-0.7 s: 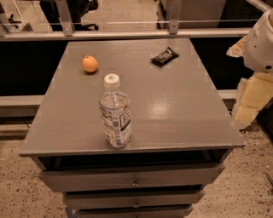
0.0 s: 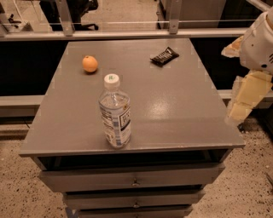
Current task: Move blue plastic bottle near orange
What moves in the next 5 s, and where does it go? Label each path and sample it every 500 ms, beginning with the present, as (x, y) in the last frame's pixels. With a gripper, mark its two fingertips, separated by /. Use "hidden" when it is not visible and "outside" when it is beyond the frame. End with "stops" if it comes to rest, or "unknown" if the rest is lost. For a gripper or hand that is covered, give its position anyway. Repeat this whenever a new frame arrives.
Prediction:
clear plastic bottle with blue label: (116, 114) (116, 114) (116, 114) (116, 114) (116, 114) (116, 114) (123, 106) (134, 95) (145, 83) (147, 70) (139, 63)
robot gripper: (229, 122)/(222, 53) (200, 125)/(196, 59) (171, 128)/(169, 64) (143, 135)/(144, 71) (123, 145)/(128, 80) (107, 140)/(116, 88) (108, 127)/(119, 86) (118, 112)/(128, 80) (128, 96)/(137, 73) (129, 83)/(140, 61) (122, 76)/(132, 55)

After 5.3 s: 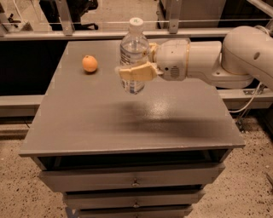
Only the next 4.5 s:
clear plastic bottle with blue label: (134, 59) (126, 46) (118, 33) (112, 33) (108, 37) (106, 41) (106, 44) (105, 45) stops
robot gripper: (117, 71)/(127, 51) (110, 55)/(119, 38) (103, 40)/(112, 26) (98, 40)/(107, 27) (94, 44)/(102, 31) (93, 47)/(101, 34) (93, 49)/(101, 37) (91, 52)/(100, 37) (90, 59)/(102, 34) (106, 60)/(124, 29)

